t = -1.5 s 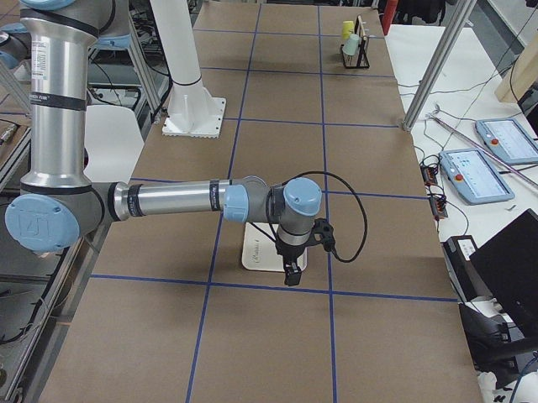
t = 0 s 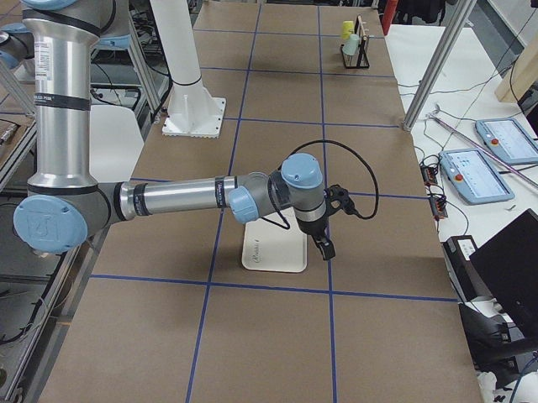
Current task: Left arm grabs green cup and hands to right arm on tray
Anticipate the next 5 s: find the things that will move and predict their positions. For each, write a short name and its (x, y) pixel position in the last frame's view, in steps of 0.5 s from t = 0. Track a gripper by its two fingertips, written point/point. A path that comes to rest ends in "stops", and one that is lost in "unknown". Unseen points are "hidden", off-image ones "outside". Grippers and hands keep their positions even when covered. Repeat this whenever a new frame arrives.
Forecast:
pale green cup: (351, 44) (351, 44) (351, 44) (351, 44) (351, 44) (351, 44) (351, 44) (352, 44) (354, 38) (353, 27) (350, 15)
robot's left gripper: outside outside (338, 2)/(332, 9) (344, 22)/(340, 28) (354, 34)/(352, 42) (355, 39)/(353, 47) (353, 41)/(351, 50) (354, 43)/(352, 49) (357, 36)/(355, 43) (355, 20)/(352, 25) (352, 10)/(351, 12)
robot's right gripper: (311, 234)/(326, 258) (329, 196)/(346, 215) (329, 159)/(343, 179) (327, 144)/(339, 163) (326, 144)/(338, 161) (326, 143)/(337, 161) (327, 142)/(338, 160) (327, 140)/(338, 158) (327, 139)/(339, 157) (328, 138)/(339, 156) (329, 119)/(338, 138)

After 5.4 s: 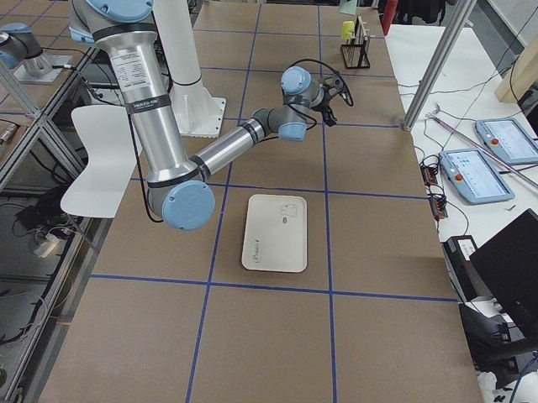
pale green cup: (348, 4) (331, 3) (313, 2) (300, 2) (298, 2) (297, 2) stops
robot's left gripper: (347, 3)/(346, 2) (332, 3)/outside (320, 3)/outside (303, 1)/outside (302, 1)/outside (303, 3)/outside (303, 3)/outside (299, 5)/outside stops
robot's right gripper: (325, 90)/(332, 112) (313, 50)/(319, 74) (297, 20)/(304, 43) (288, 5)/(296, 27) outside/(296, 19) outside/(295, 13) outside/(293, 9) outside/(294, 6) outside/(294, 5) outside/(294, 3) outside/(294, 1)

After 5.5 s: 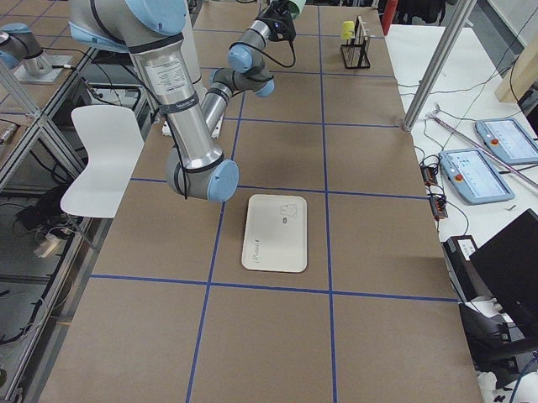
pale green cup: (295, 5) (297, 10) (303, 24) (317, 55) (325, 85) (318, 115) (310, 145) (303, 169) (297, 180) (291, 194) (286, 209)
robot's left gripper: (299, 7)/outside (302, 9)/outside (303, 10)/outside (308, 17)/(307, 0) (316, 32)/(315, 22) (327, 33)/(325, 32) (328, 20)/(323, 25) (315, 9)/(310, 16) outside/(298, 1) outside/(286, 1) outside/(284, 1)
robot's right gripper: outside outside (299, 16)/(299, 17) (315, 49)/(315, 49) (328, 80)/(328, 81) (322, 110)/(322, 110) (312, 138)/(312, 138) (301, 162)/(301, 163) (295, 173)/(295, 173) (288, 190)/(289, 190) (286, 208)/(286, 208)

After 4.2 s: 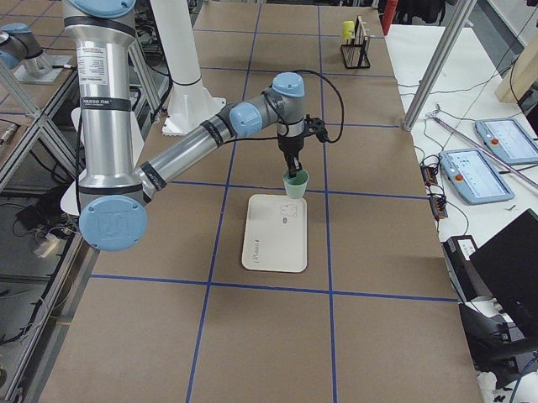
pale green cup: (295, 184) (290, 199) (284, 214) (282, 222) stops
robot's right gripper: (293, 176)/(293, 177) (289, 197)/(289, 197) (284, 211)/(284, 211) (280, 209)/(281, 215) (287, 192)/(292, 211) (302, 200)/(311, 221) (296, 228)/(307, 253) (267, 260)/(273, 288) (260, 265)/(265, 294) stops

